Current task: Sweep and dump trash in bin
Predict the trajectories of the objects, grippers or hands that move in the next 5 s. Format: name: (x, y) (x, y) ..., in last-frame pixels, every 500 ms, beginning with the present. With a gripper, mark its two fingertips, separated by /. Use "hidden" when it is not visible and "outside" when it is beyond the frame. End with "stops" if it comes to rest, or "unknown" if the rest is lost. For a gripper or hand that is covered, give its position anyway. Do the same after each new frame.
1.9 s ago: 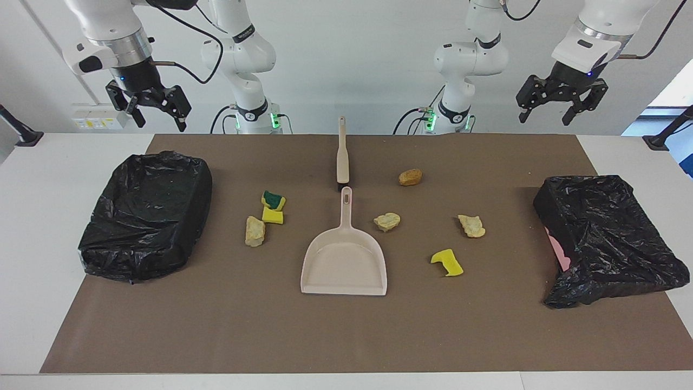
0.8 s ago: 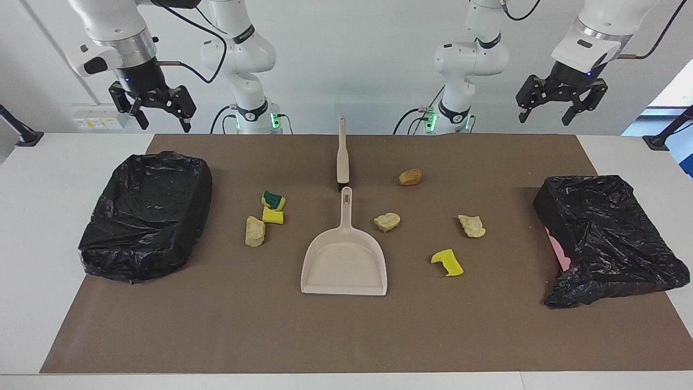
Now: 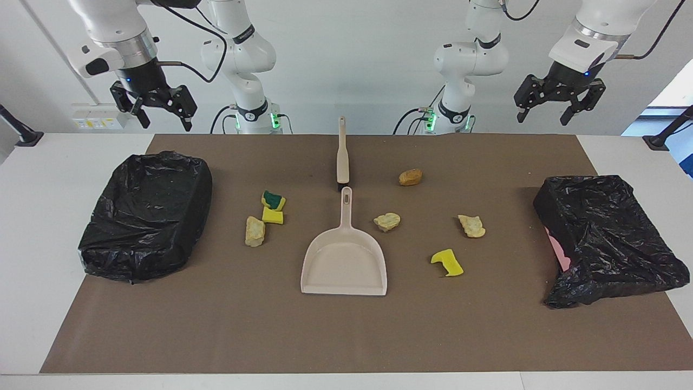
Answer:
robot's left gripper: (523, 120)/(563, 122) (520, 120)/(560, 122) (498, 115)/(539, 119) (475, 106)/(513, 113) (431, 115)/(467, 121) (381, 127)/(412, 131) (355, 125)/(383, 129) (338, 129)/(364, 133) (331, 131)/(356, 134) (330, 131)/(352, 133) (336, 134)/(351, 135)

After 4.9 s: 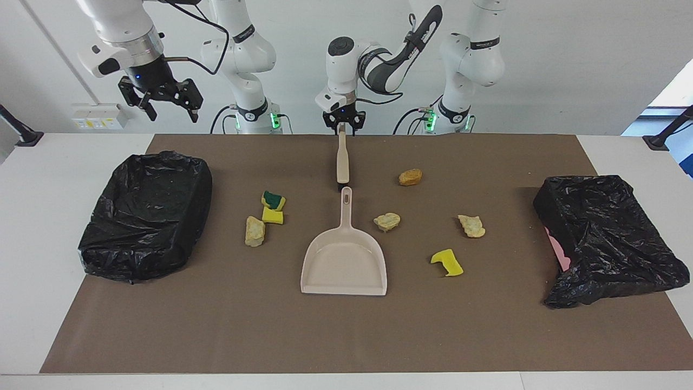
beige hand brush: (342, 157) (343, 158) (346, 161) (369, 183) (387, 201) (399, 203) (446, 209) (471, 206) (485, 205) (473, 208) (439, 205)
oval croissant piece: (387, 221) (387, 221) (387, 221) (395, 222) (401, 222) (410, 224) (438, 231) (438, 235) (440, 233) (439, 233) (417, 236)
angular croissant piece: (471, 225) (471, 225) (471, 225) (471, 225) (471, 225) (471, 225) (471, 225) (471, 225) (471, 225) (462, 225) (427, 221)
robot's left gripper: (335, 133)/(352, 134) (341, 135)/(348, 135) (348, 136)/(355, 136) (361, 152)/(368, 152) (384, 175)/(391, 175) (410, 180)/(417, 179) (439, 173)/(447, 172) (478, 173)/(486, 171) (471, 174)/(478, 172) (442, 177)/(450, 176) (430, 174)/(437, 174)
robot's right gripper: (156, 118)/(194, 120) (156, 118)/(195, 120) (159, 119)/(197, 120) (222, 156)/(259, 158) (267, 190)/(301, 192) (299, 194)/(330, 197) (326, 200)/(356, 202) (330, 206)/(359, 208) (337, 209)/(352, 210) (324, 219)/(335, 216) (291, 194)/(300, 188)

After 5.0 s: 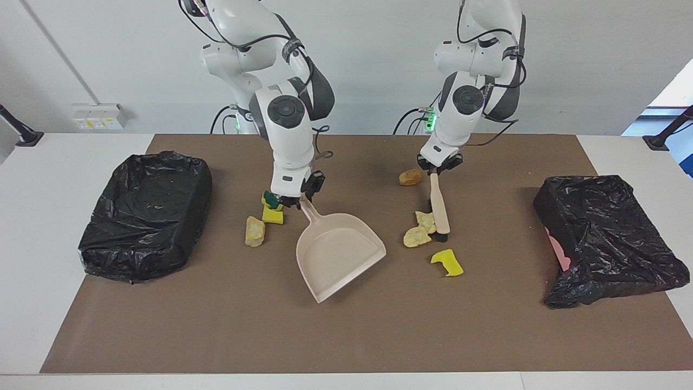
beige dustpan: (337, 249) (337, 222) (339, 201) (344, 193) (345, 196) stops
beige hand brush: (439, 205) (442, 205) (447, 209) (453, 216) (439, 217) (411, 209) (379, 190) (414, 209) (468, 255) (469, 264) (425, 236)
oval croissant piece: (417, 236) (417, 236) (417, 236) (417, 236) (413, 236) (392, 231) (354, 222) (342, 219) stops
angular croissant piece: (427, 221) (429, 221) (430, 221) (430, 221) (423, 219) (396, 213) (359, 202) (348, 198) stops
notched yellow sponge piece: (447, 262) (447, 262) (447, 262) (447, 262) (445, 266) (443, 266) (443, 266) (443, 266) (443, 266) (442, 266) (404, 237)
robot's left gripper: (430, 174)/(437, 174) (434, 176)/(441, 175) (440, 182)/(447, 181) (439, 188)/(447, 188) (427, 187)/(434, 188) (387, 169)/(394, 172) (372, 152)/(380, 155) (417, 176)/(425, 178) (479, 224)/(488, 226) (485, 231)/(493, 235) (440, 202)/(447, 206)
robot's right gripper: (291, 194)/(300, 187) (287, 185)/(292, 177) (302, 174)/(306, 166) (299, 180)/(303, 172) (300, 181)/(304, 174) stops

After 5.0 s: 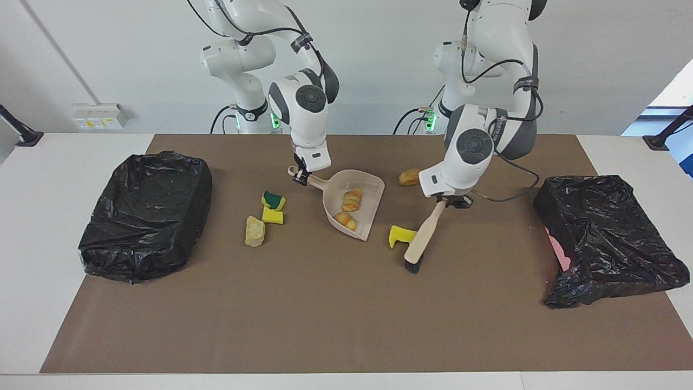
beige dustpan: (350, 199) (350, 199) (350, 199) (350, 199) (350, 199) (350, 199) (350, 199) (349, 199) (349, 199) (347, 199) (330, 195)
beige hand brush: (424, 235) (393, 206) (399, 174) (410, 159) (423, 152) (413, 156) (398, 171) (382, 171) (369, 170) (376, 167) (379, 161)
brown bread roll: (410, 177) (410, 177) (410, 177) (410, 177) (410, 177) (409, 177) (393, 185) (370, 185) (352, 185) (352, 185) (338, 181)
oval croissant piece: (345, 220) (345, 220) (345, 220) (345, 220) (345, 220) (345, 220) (345, 220) (345, 220) (345, 220) (343, 219) (325, 216)
angular croissant piece: (352, 200) (351, 199) (345, 193) (343, 192) (343, 192) (343, 192) (343, 192) (340, 194) (338, 195) (336, 194) (320, 189)
notched yellow sponge piece: (403, 236) (363, 213) (377, 202) (384, 193) (384, 192) (384, 192) (378, 196) (364, 200) (353, 204) (351, 202) (335, 198)
robot's left gripper: (439, 201)/(446, 205) (391, 165)/(398, 168) (397, 138)/(405, 140) (399, 125)/(406, 124) (402, 120)/(408, 117) (386, 133)/(392, 129) (375, 149)/(381, 146) (368, 145)/(375, 144) (360, 142)/(367, 142) (371, 139)/(378, 138) (373, 131)/(380, 131)
robot's right gripper: (304, 185)/(308, 177) (304, 185)/(308, 177) (304, 185)/(308, 177) (303, 186)/(307, 178) (303, 186)/(307, 178) (303, 186)/(307, 178) (303, 186)/(307, 178) (302, 186)/(306, 179) (302, 186)/(306, 179) (301, 185)/(305, 177) (276, 174)/(281, 166)

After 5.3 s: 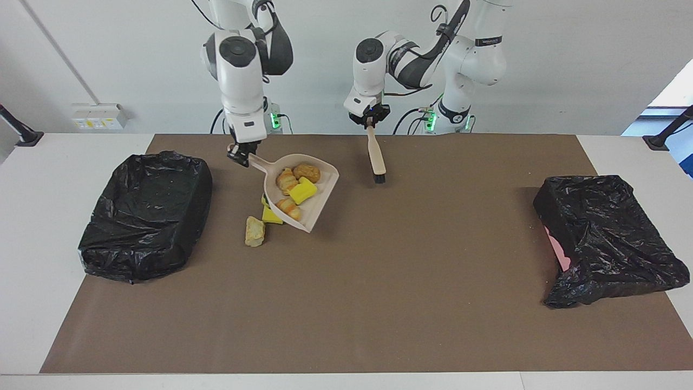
beige dustpan: (297, 187) (180, 163) (126, 169) (111, 167) (107, 167) (105, 157) (165, 161) (284, 214) (345, 256) (375, 264) (375, 264)
brown bread roll: (306, 172) (202, 147) (158, 158) (170, 164) (177, 166) stops
oval croissant piece: (289, 209) (165, 185) (111, 191) (118, 194) (145, 206) (140, 214) stops
angular croissant piece: (286, 180) (177, 154) (127, 161) (138, 168) (161, 175) stops
notched yellow sponge piece: (303, 191) (187, 166) (138, 175) (149, 182) (169, 188) (165, 194) stops
robot's left gripper: (365, 128)/(372, 127) (362, 126)/(369, 125) (361, 128)/(367, 128) (355, 129)/(370, 128) (358, 138)/(386, 139) (412, 139)/(447, 141) (467, 119)/(506, 120) (486, 112)/(526, 113) (505, 115)/(547, 120) (513, 106)/(554, 112) (519, 107)/(560, 112)
robot's right gripper: (245, 165)/(251, 158) (132, 137)/(141, 130) (64, 135)/(74, 128) (43, 140)/(50, 130) (32, 128)/(39, 118) (106, 107)/(117, 100) (218, 139)/(230, 136) (313, 183)/(324, 183) (359, 209)/(370, 208) (365, 215)/(376, 215) (353, 190)/(382, 190)

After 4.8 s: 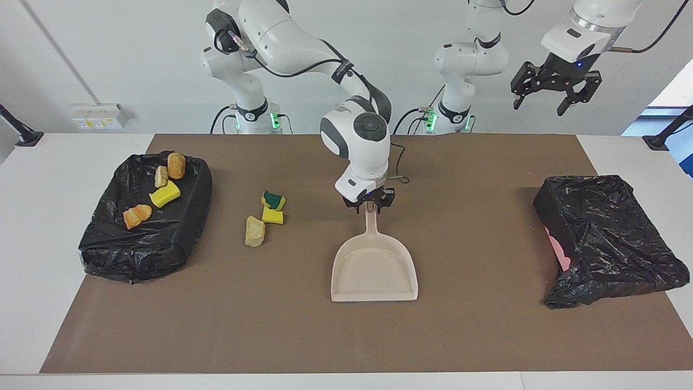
beige dustpan: (375, 264) (375, 264) (375, 264) (375, 264) (375, 264) (375, 264) (375, 264) (375, 264) (373, 260) (367, 242) (367, 225)
beige hand brush: hidden (369, 152) (369, 152) (369, 152) (368, 152) (367, 151) (344, 148) (303, 156) (271, 177) (253, 206) (261, 204)
small yellow sponge block: (273, 216) (273, 216) (273, 216) (273, 216) (273, 216) (273, 216) (273, 216) (273, 216) (274, 215) (280, 211) (292, 204)
pale bread chunk: (254, 231) (254, 231) (254, 231) (254, 231) (254, 231) (254, 231) (254, 231) (254, 231) (257, 230) (267, 228) (285, 224)
robot's left gripper: (519, 107)/(560, 112) (517, 107)/(558, 112) (511, 119)/(553, 124) (430, 162)/(468, 169) (384, 194)/(417, 200) (364, 210)/(395, 215) (357, 215)/(386, 219) (359, 217)/(385, 220) (368, 220)/(378, 222) (381, 198)/(391, 202) (398, 192)/(404, 199)
robot's right gripper: (359, 211)/(377, 211) (357, 161)/(386, 159) (356, 130)/(383, 128) (349, 128)/(373, 126) (352, 133)/(372, 130) (357, 132)/(364, 132) (336, 123)/(343, 123) (292, 131)/(300, 131) (223, 167)/(232, 166) (237, 185)/(245, 184) (254, 177)/(262, 176)

